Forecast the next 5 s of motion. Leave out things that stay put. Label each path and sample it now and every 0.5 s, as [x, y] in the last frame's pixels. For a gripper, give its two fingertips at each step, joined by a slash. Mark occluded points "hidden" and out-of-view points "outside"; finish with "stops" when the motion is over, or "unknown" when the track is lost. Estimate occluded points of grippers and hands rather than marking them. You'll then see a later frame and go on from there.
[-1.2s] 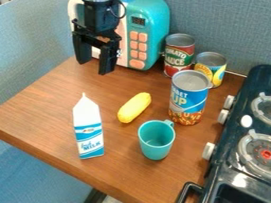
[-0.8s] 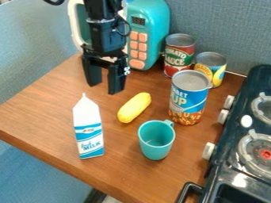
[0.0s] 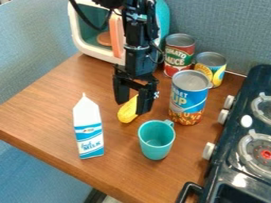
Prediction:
yellow toy corn cob: [134, 108] [134, 108] [136, 108] [134, 105] [117, 85] [86, 57] [67, 70] [63, 75] stops
black robot gripper: [122, 102]/[143, 113] [118, 101]/[138, 113] [120, 110]/[140, 121] [120, 112]/[138, 121] [105, 94]/[121, 101] [73, 65]/[89, 72] [53, 77]/[70, 82] [50, 82]/[68, 86] [57, 75]/[78, 81] [64, 64]/[88, 72] [91, 61]/[118, 71]

